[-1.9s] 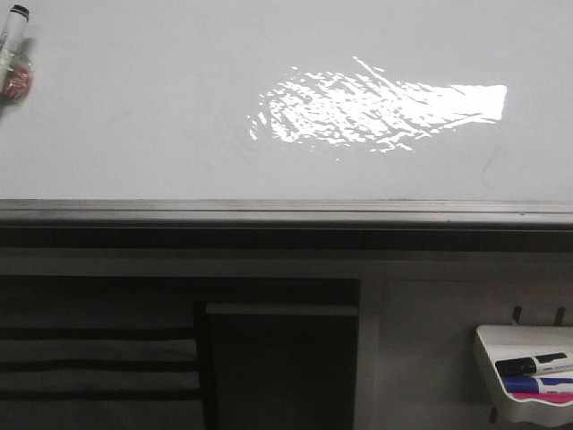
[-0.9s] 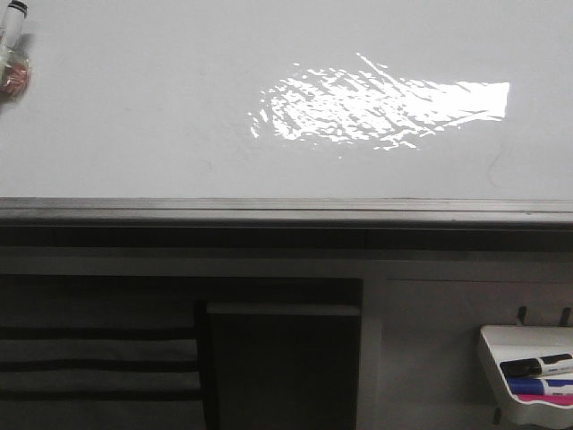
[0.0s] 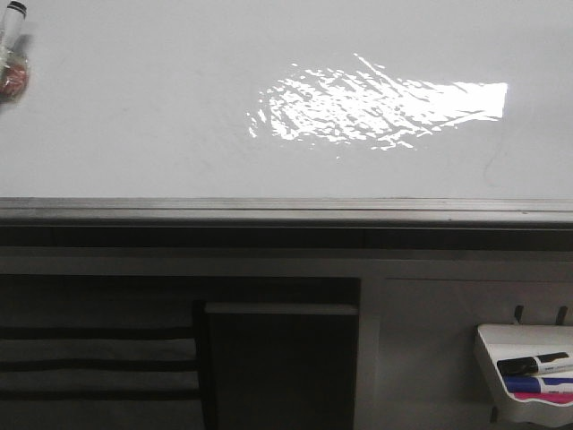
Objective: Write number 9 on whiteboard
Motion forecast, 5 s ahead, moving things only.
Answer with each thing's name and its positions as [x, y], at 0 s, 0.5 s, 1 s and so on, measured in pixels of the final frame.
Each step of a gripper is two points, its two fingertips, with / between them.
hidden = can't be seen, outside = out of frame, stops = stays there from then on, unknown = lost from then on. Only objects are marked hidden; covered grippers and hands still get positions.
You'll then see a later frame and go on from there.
white marker with taped red magnet: [4, 77] [4, 77] [4, 77] [4, 77] [4, 77] [4, 77] [4, 77] [3, 76] [1, 75] [0, 73] [79, 48]
left gripper: outside outside outside outside outside outside [8, 102]/[0, 85] outside outside outside [81, 88]/[82, 29]

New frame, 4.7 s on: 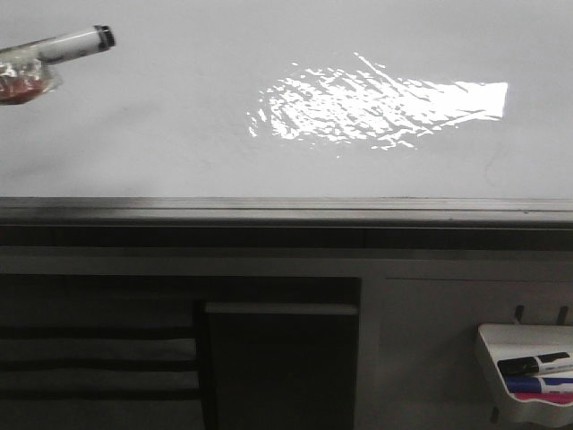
white marker with taped red magnet: [7, 64] [127, 38] [149, 14] [151, 15] [213, 22] [428, 7] [411, 45] [353, 72] [403, 67] [393, 110] [331, 18]
left gripper: outside [81, 88]/[82, 29] [121, 68]/[116, 11] [121, 69]/[116, 11] [90, 59]/[107, 4] outside outside outside outside outside outside
right gripper: outside outside [193, 30]/[244, 30] [208, 21]/[237, 25] [249, 31]/[273, 34] [461, 7]/[483, 9] [424, 45]/[452, 56] [363, 67]/[390, 76] [412, 61]/[440, 71] [416, 103]/[445, 107] [399, 15]/[422, 8]

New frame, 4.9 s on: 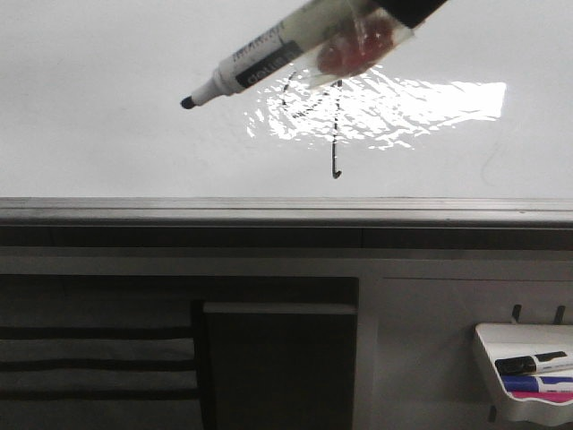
white marker with taped red magnet: [331, 17] [328, 24] [325, 30] [287, 36] [132, 47] [69, 67] [18, 83] stops
left gripper: outside [281, 97]/[279, 38] [281, 104]/[279, 46] [247, 106]/[246, 51] [107, 92]/[104, 50] [63, 106]/[68, 53] [25, 106]/[31, 45] [17, 63]/[3, 4] outside outside outside
right gripper: [397, 14]/[421, 7] [403, 18]/[428, 9] [406, 19]/[431, 10] [408, 20]/[433, 11] outside outside outside outside outside outside outside

